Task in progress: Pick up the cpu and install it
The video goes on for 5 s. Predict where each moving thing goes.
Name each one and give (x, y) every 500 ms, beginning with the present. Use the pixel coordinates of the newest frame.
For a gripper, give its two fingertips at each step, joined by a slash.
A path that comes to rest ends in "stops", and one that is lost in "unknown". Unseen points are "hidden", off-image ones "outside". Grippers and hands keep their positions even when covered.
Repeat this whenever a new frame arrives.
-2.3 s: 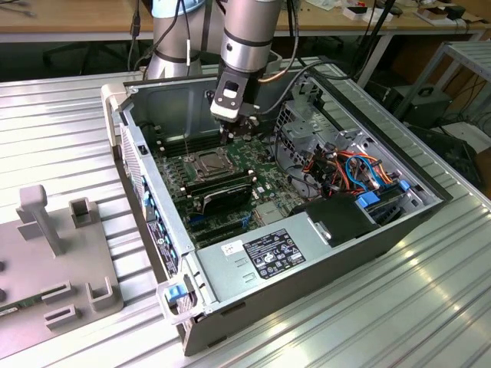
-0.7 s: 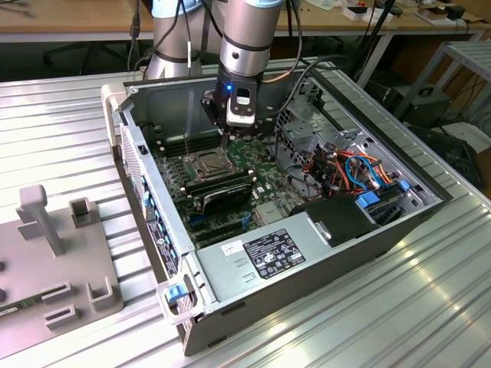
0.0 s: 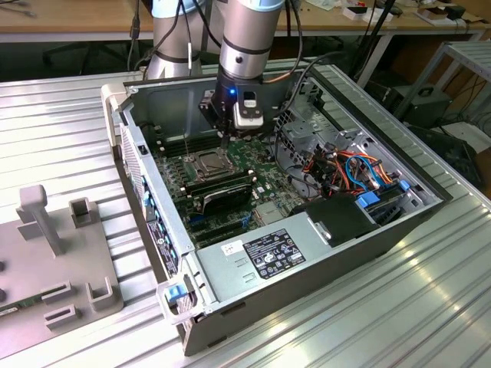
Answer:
gripper: (226, 149)/(226, 149) (226, 150)/(226, 150) (226, 151)/(225, 151) (225, 152)/(225, 152) (225, 152)/(225, 152) (225, 153)/(224, 153) (223, 153)/(223, 153) (221, 155)/(221, 155) (219, 157)/(218, 157) (214, 158)/(214, 158) (209, 159)/(209, 160)

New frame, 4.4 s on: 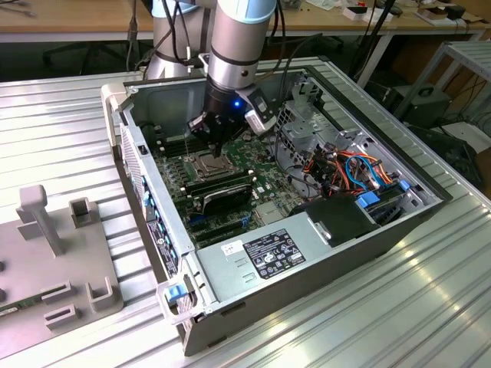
gripper: (215, 158)/(215, 158) (210, 159)/(210, 159) (206, 161)/(206, 161) (204, 162)/(204, 163) (202, 165)/(202, 165) (202, 166)/(202, 166) (202, 167)/(201, 167) stops

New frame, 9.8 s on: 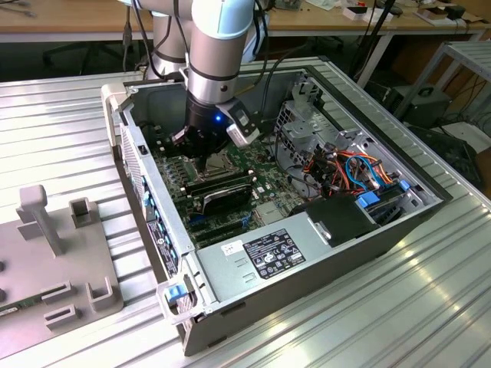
gripper: (202, 169)/(202, 169) (202, 168)/(201, 168) (202, 165)/(202, 165) (202, 163)/(202, 164) (205, 162)/(204, 162) (210, 161)/(209, 161) (210, 158)/(210, 158) (211, 154)/(211, 154) (213, 153)/(213, 153) stops

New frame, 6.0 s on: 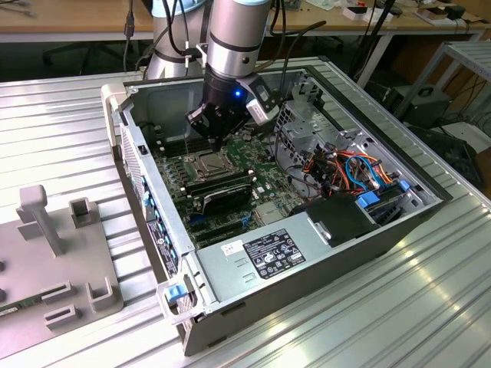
gripper: (216, 152)/(216, 153) (215, 153)/(214, 153) (211, 154)/(211, 154) (208, 154)/(208, 154) (202, 156)/(202, 156) (194, 158)/(194, 158) (190, 159)/(190, 159) (190, 156)/(190, 156) (191, 148)/(191, 149) (191, 147)/(190, 147) (188, 145)/(188, 145)

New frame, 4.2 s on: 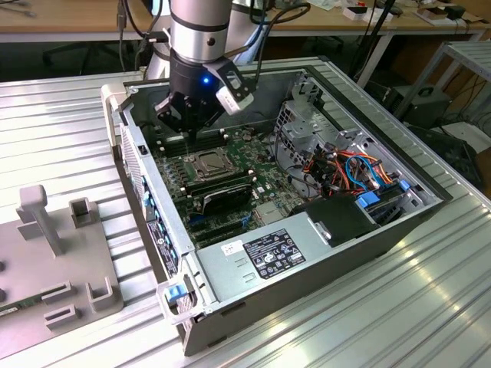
thin metal CPU socket lever: (186, 146) (186, 146) (186, 146) (186, 146) (186, 146) (186, 146) (186, 146) (188, 146) (192, 145) (197, 145) (201, 144)
gripper: (191, 148)/(191, 148) (190, 147)/(190, 147) (188, 144)/(188, 144) (186, 140)/(186, 141) (182, 140)/(182, 140) (181, 140)/(181, 140) (180, 140)/(180, 140) (180, 140)/(179, 140) (184, 140)/(184, 140) (190, 139)/(190, 139) (195, 138)/(195, 138)

